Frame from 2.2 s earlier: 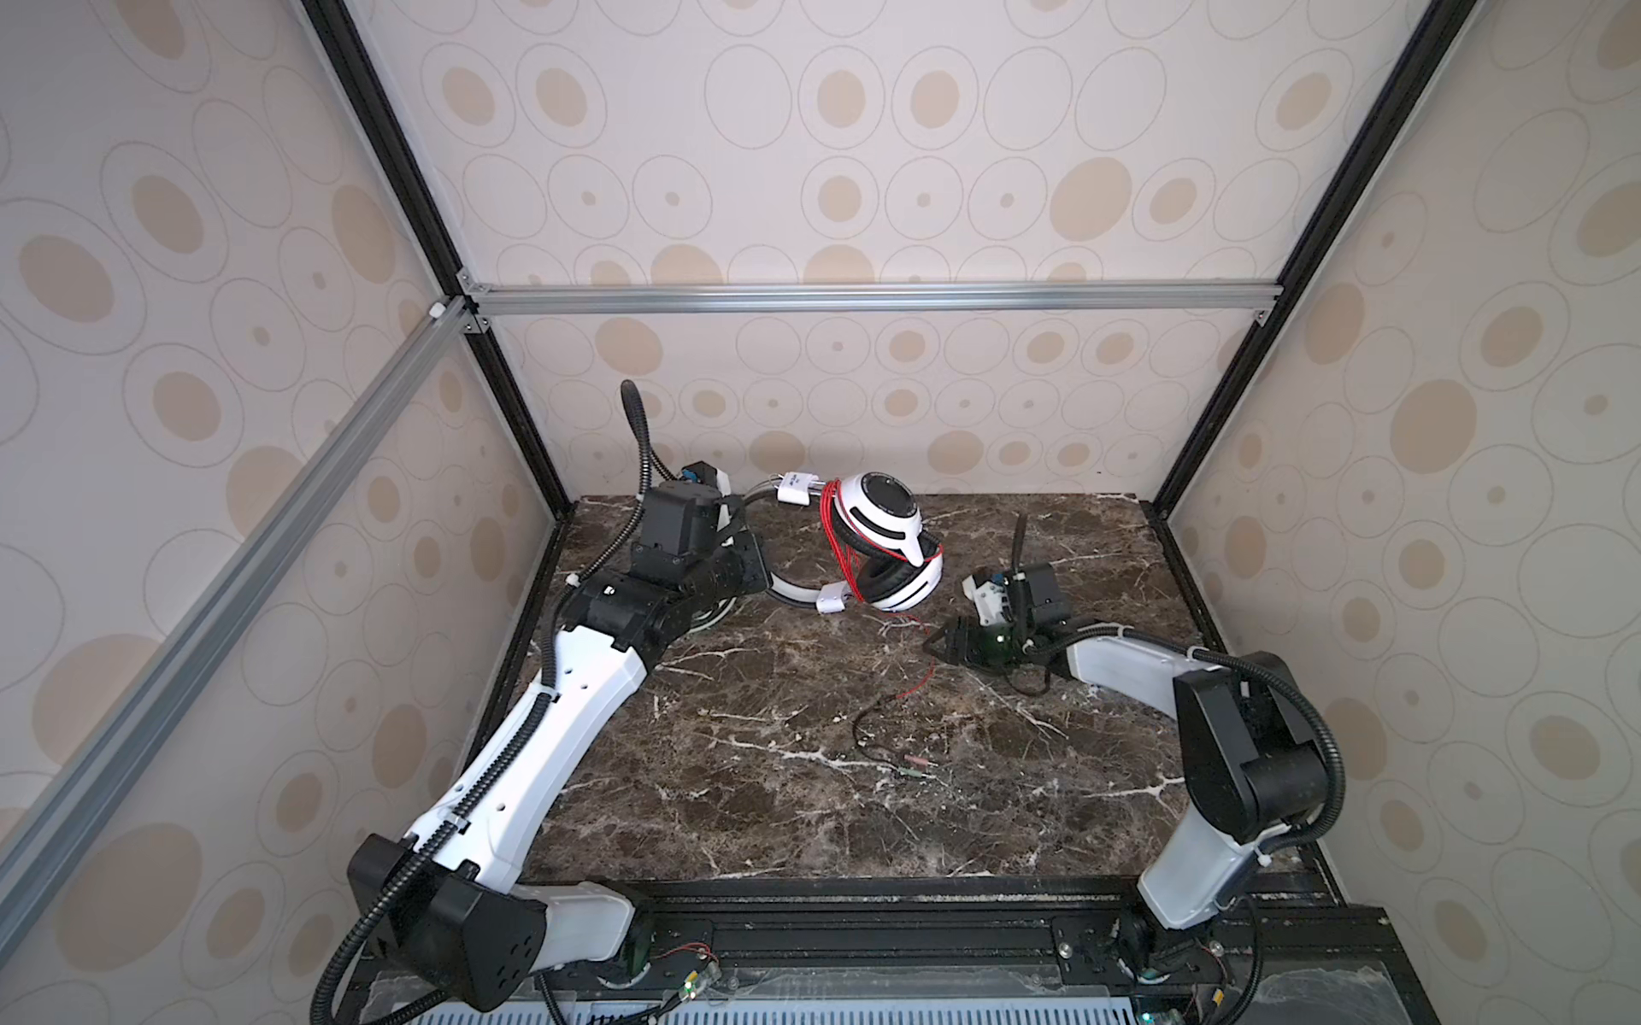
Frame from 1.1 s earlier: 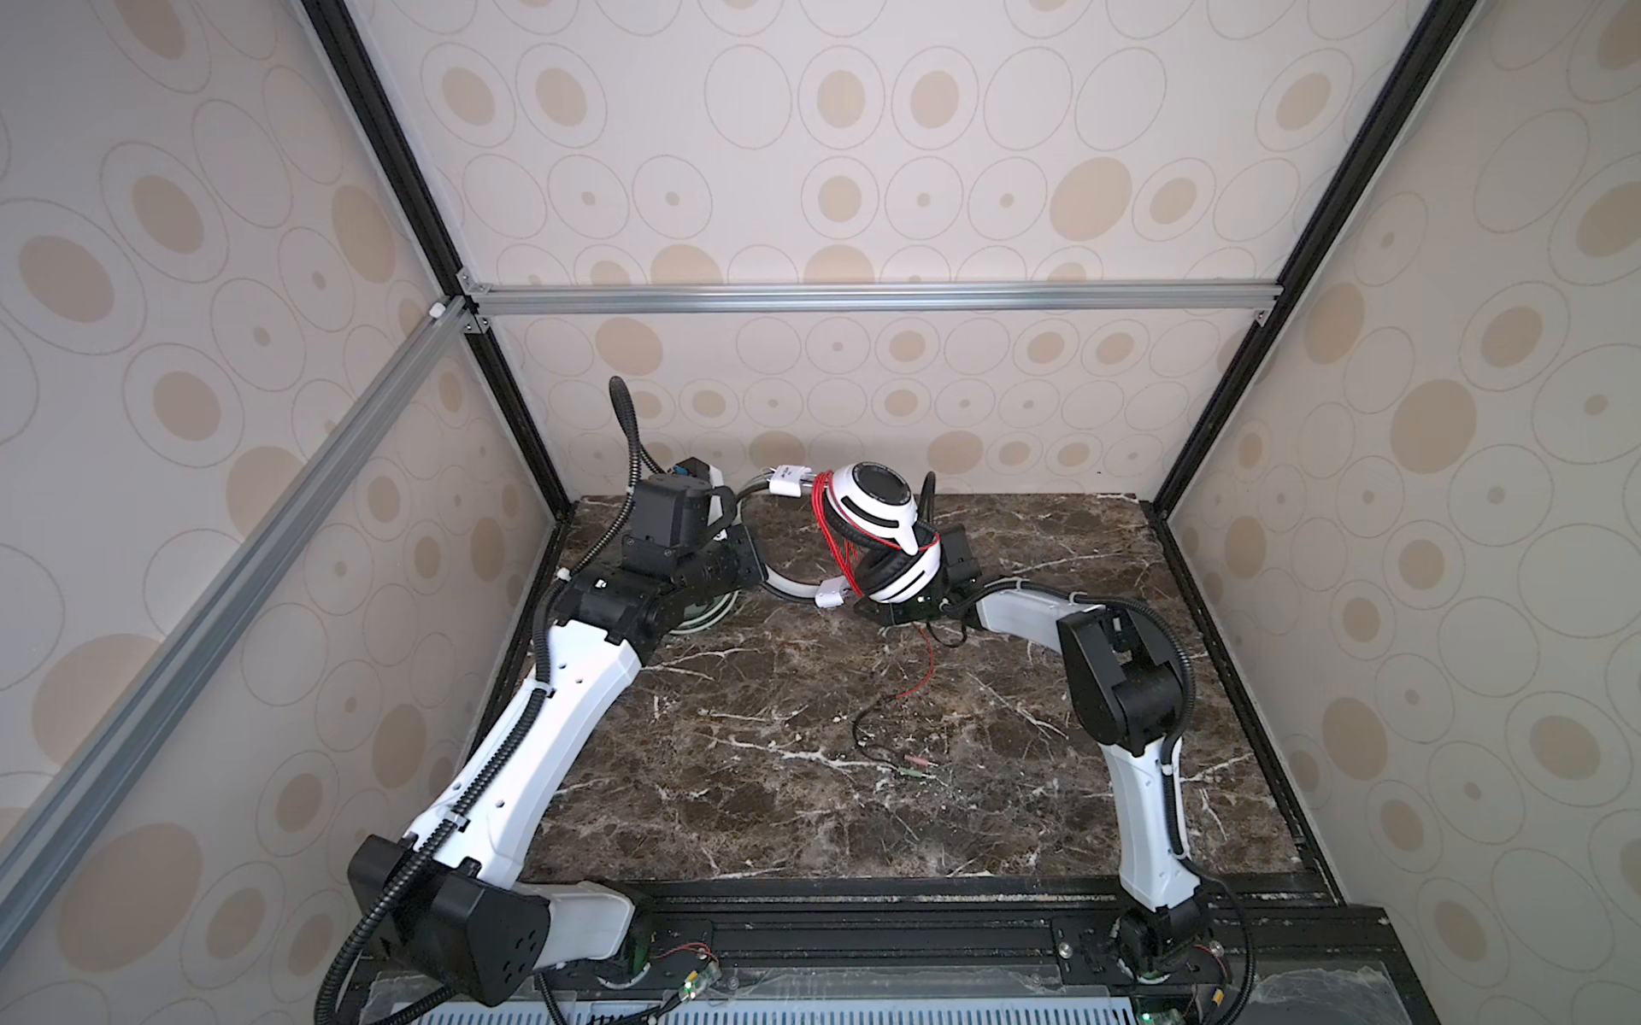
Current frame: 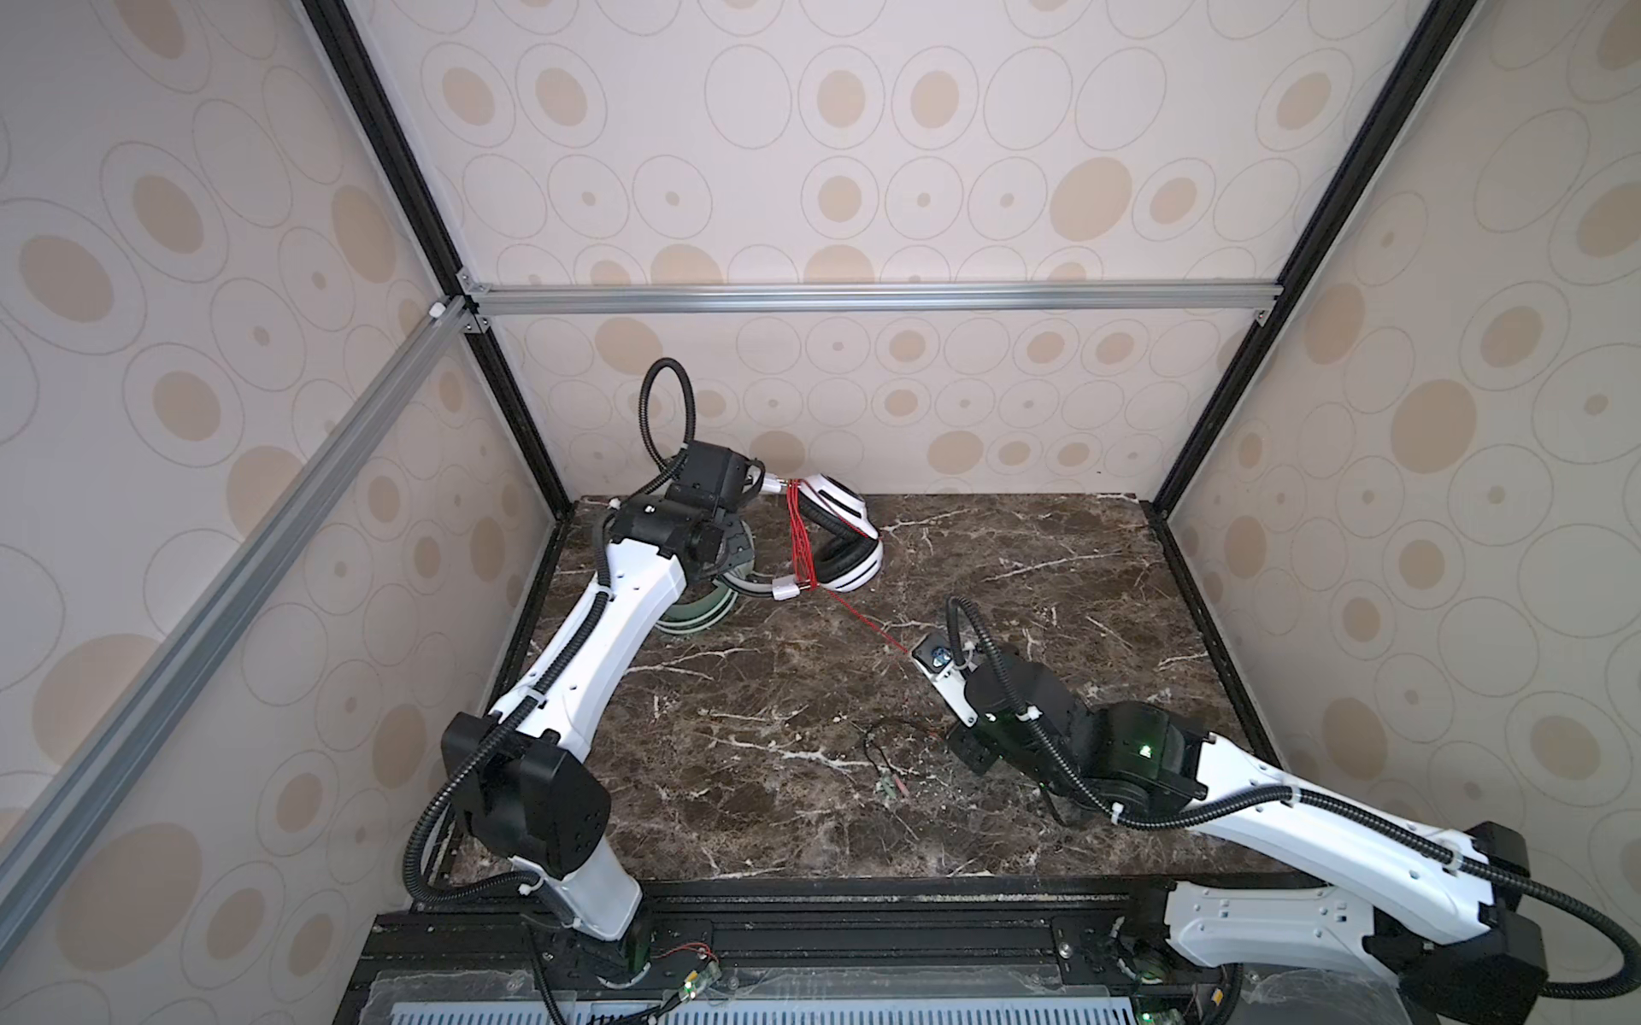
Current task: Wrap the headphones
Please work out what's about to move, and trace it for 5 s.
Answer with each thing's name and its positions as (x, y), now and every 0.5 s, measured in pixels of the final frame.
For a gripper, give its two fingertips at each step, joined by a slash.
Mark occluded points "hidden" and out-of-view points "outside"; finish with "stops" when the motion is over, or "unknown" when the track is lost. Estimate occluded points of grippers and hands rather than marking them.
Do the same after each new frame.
white and black headphones with red cable: (805, 536) (905, 618) (926, 643) (926, 648) (928, 653) (887, 644) (896, 657) (957, 654) (938, 546) stops
robot's left gripper: (707, 553)/(711, 552) (807, 599)/(811, 599) (827, 612)/(831, 613) (825, 611)/(830, 612) (824, 625)/(828, 626) (780, 608)/(784, 609) (795, 608)/(798, 610) (850, 584)/(855, 585) (828, 496)/(834, 497) stops
robot's right gripper: (939, 692)/(939, 692) (934, 561)/(935, 560) (975, 535)/(977, 532) (981, 520)/(997, 504) (987, 522)/(1026, 491) (990, 518)/(991, 518) (989, 520)/(990, 520) (936, 559)/(951, 553) (907, 605)/(923, 597) (882, 649)/(891, 640) (889, 645)/(905, 635)

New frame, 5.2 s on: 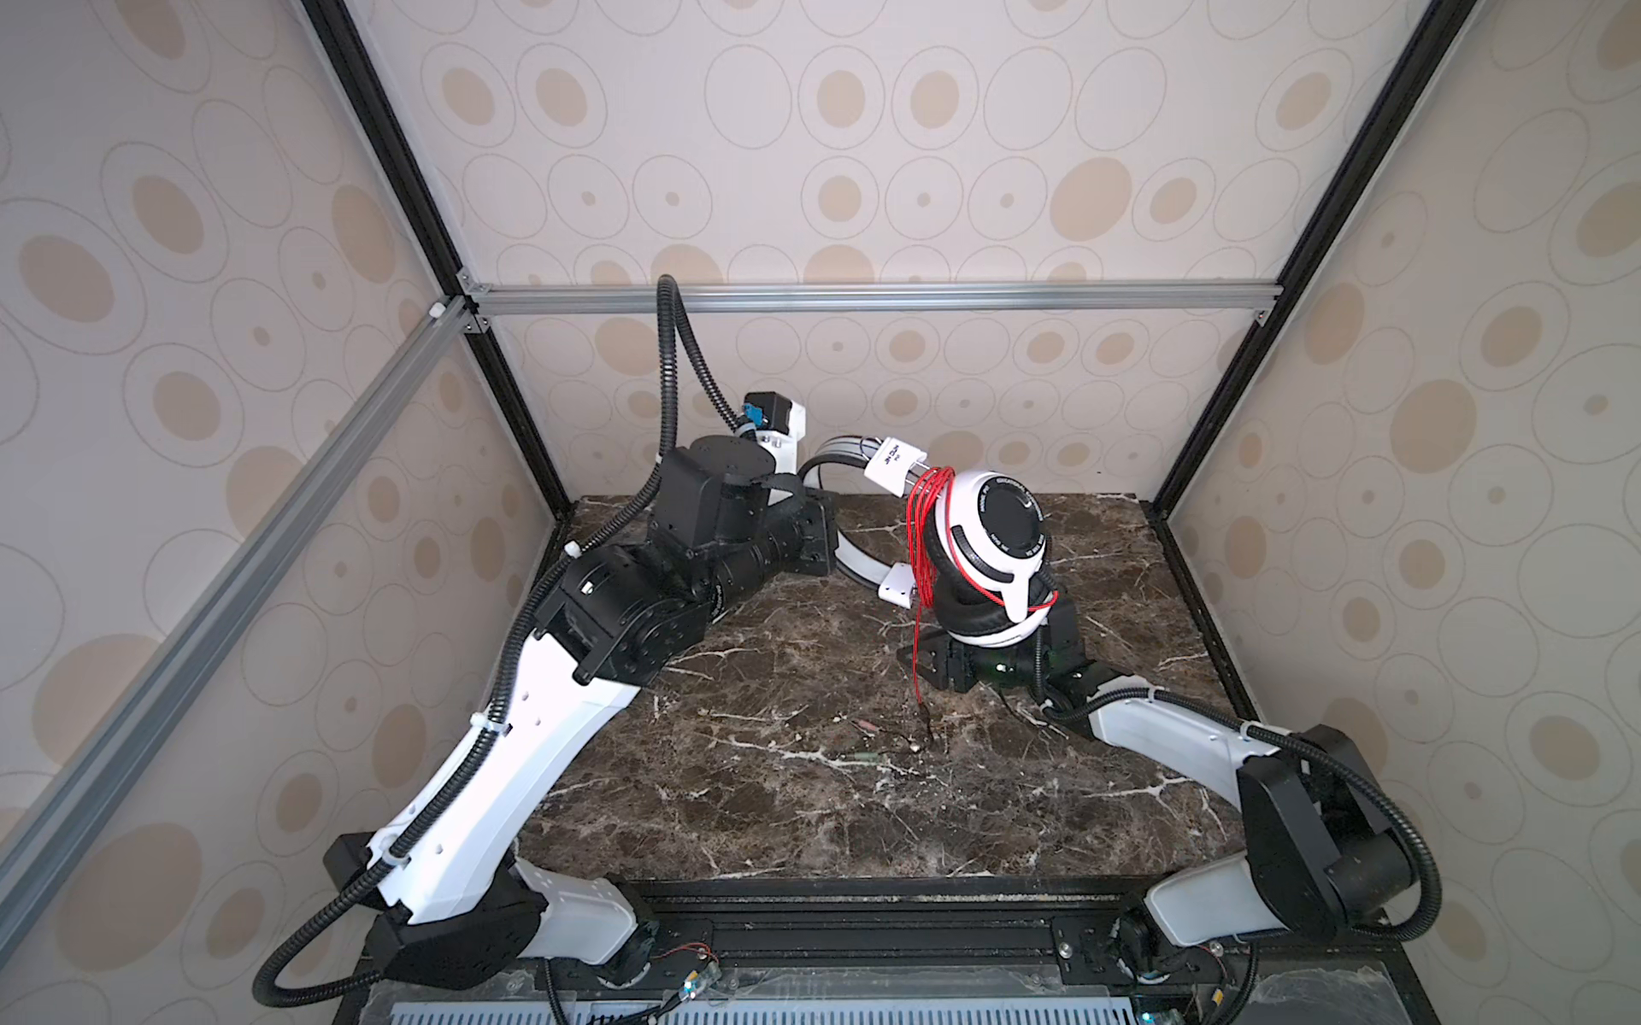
white and black headphones with red cable: (941, 543) (942, 544) (943, 545) (944, 546) (945, 546) (946, 545) (942, 540) (922, 521) (891, 610) (913, 711) (934, 724)
robot's left gripper: (834, 501)/(839, 501) (837, 503)/(842, 503) (837, 503)/(843, 503) (838, 503)/(843, 503) (839, 503)/(844, 504) (840, 504)/(846, 504) (831, 499)/(836, 499) (794, 477)/(799, 476) (779, 549)/(784, 550) (822, 642)/(825, 644) (851, 666)/(855, 669)
robot's right gripper: (897, 654)/(915, 641) (907, 685)/(923, 667) (928, 679)/(950, 661) (923, 714)/(938, 688) (919, 727)/(929, 700) (897, 716)/(910, 692) (895, 712)/(895, 711) (908, 762)/(909, 760) (940, 745)/(941, 743) (981, 710)/(982, 708) (971, 682)/(986, 657)

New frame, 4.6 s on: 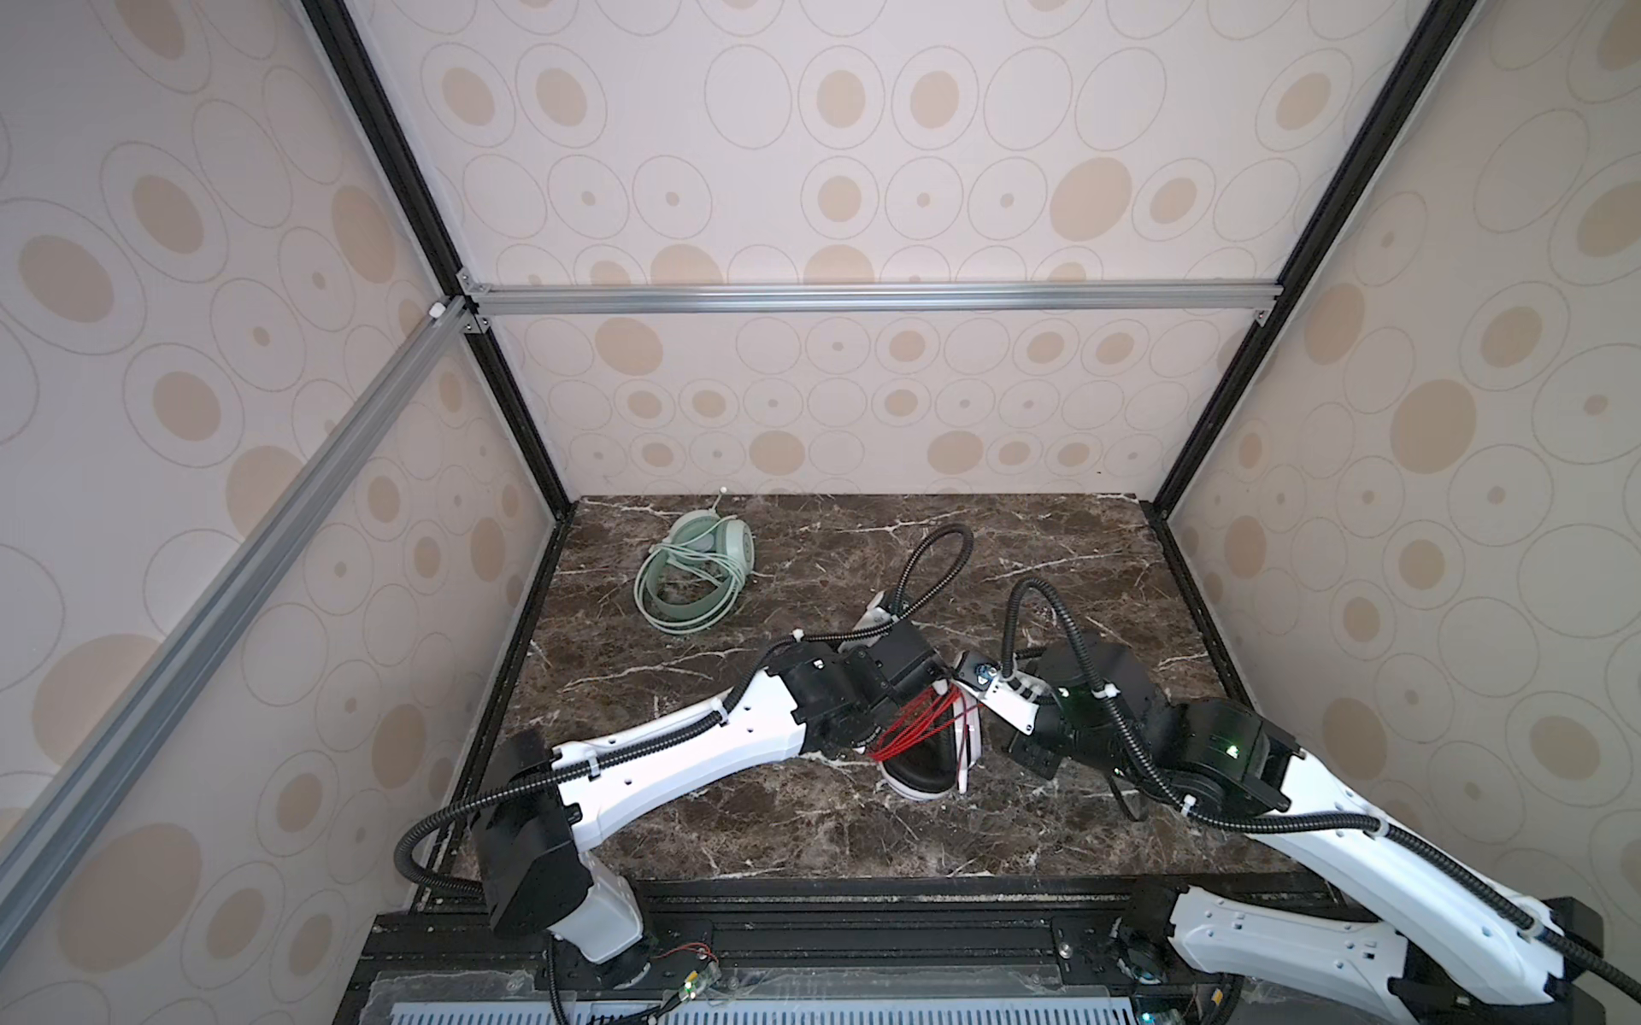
white and black headphones with red cable: (920, 730) (938, 722) (955, 714) (966, 687) (975, 656) (982, 630) (984, 630) (985, 626) (986, 603) (988, 567) (977, 555)
robot's left gripper: (834, 652)/(838, 654) (852, 668)/(855, 671) (868, 645)/(872, 648) (883, 604)/(887, 607) (879, 580)/(884, 581) (882, 567)/(887, 569) (885, 565)/(890, 566) (886, 562)/(890, 564) (875, 551)/(880, 552) (896, 555)/(900, 554) (873, 585)/(877, 583)
robot's right gripper: (981, 702)/(981, 700) (967, 686)/(991, 647) (968, 689)/(1002, 658) (940, 676)/(949, 664) (937, 685)/(954, 665) (970, 712)/(992, 682) (962, 707)/(987, 674) (958, 673)/(976, 649) (961, 675)/(963, 673) (971, 674)/(972, 673) (971, 649)/(973, 648)

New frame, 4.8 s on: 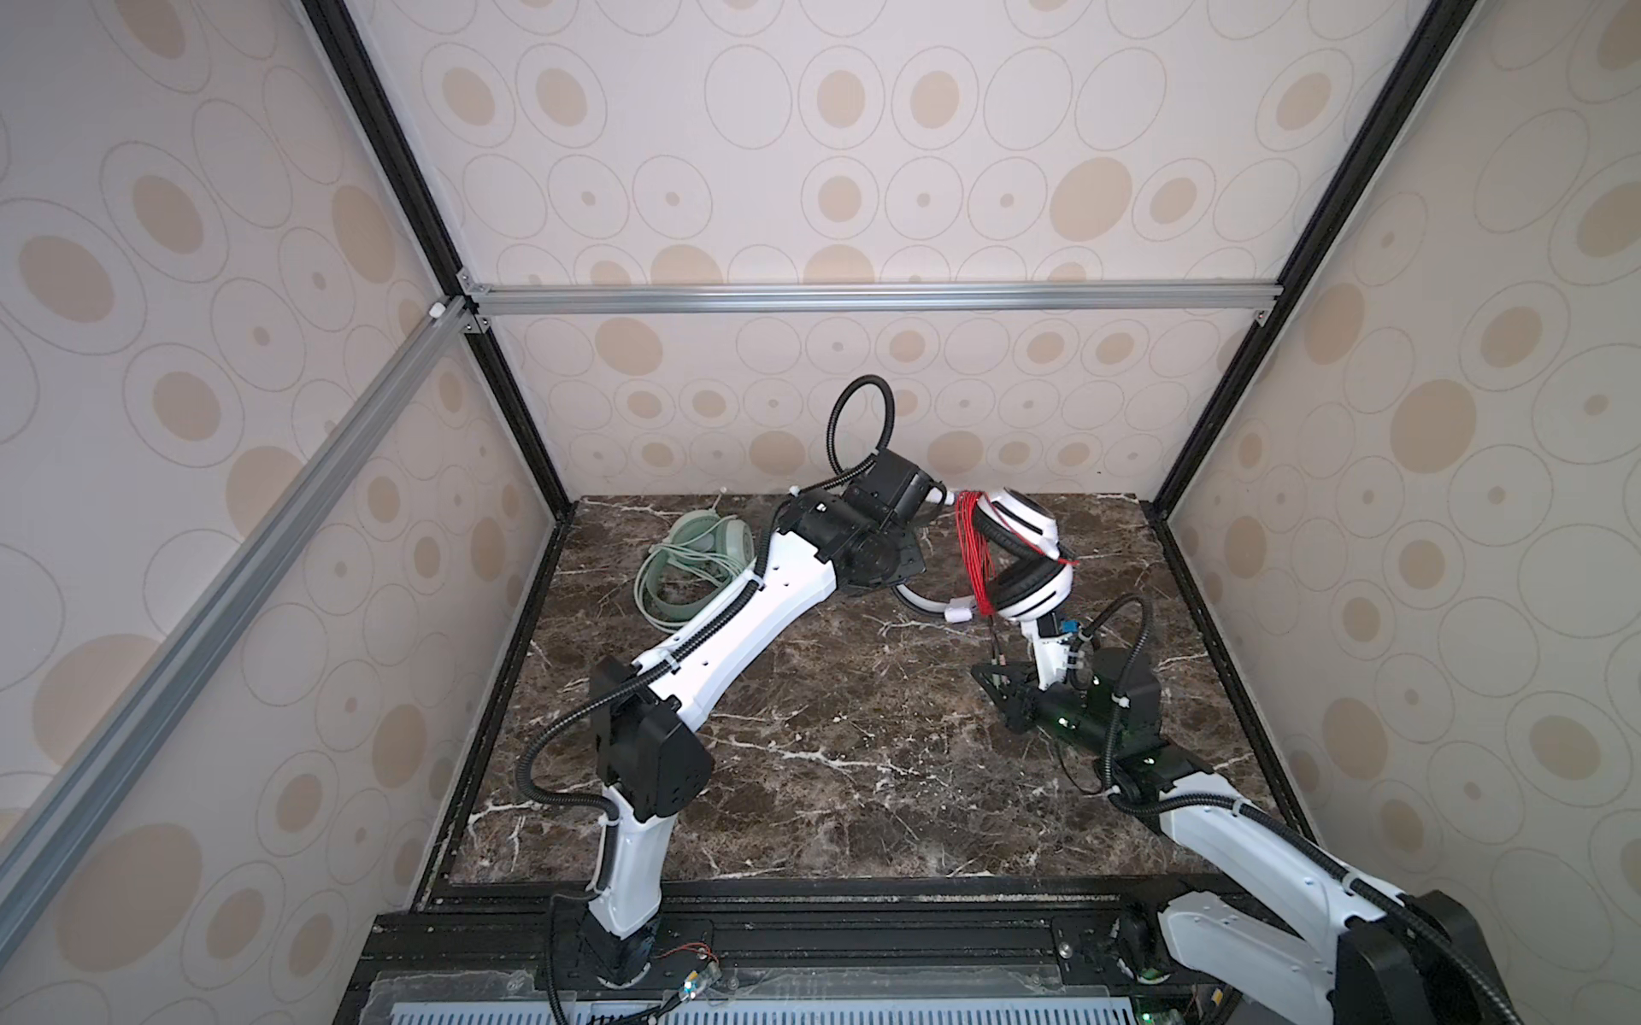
white and black headphones with red cable: (990, 556) (958, 554) (921, 597) (915, 611) stops
robot's left gripper: (887, 567)/(891, 565) (866, 583)/(870, 581) (834, 633)/(838, 631) (841, 632)/(844, 631) (820, 627)/(845, 620) (791, 605)/(849, 588) (716, 601)/(781, 576) (673, 632)/(742, 617) (623, 658)/(694, 640) (607, 666)/(677, 652) (587, 676)/(656, 657)
robot's right gripper: (973, 668)/(974, 667) (968, 633)/(970, 632) (926, 665)/(928, 664) (926, 670)/(931, 668) (925, 671)/(932, 668) (927, 671)/(945, 664) (1066, 609)/(1121, 606) (1080, 669)/(1152, 677) (1046, 657)/(1111, 658) (1041, 645)/(1105, 643) (1038, 647)/(1102, 643)

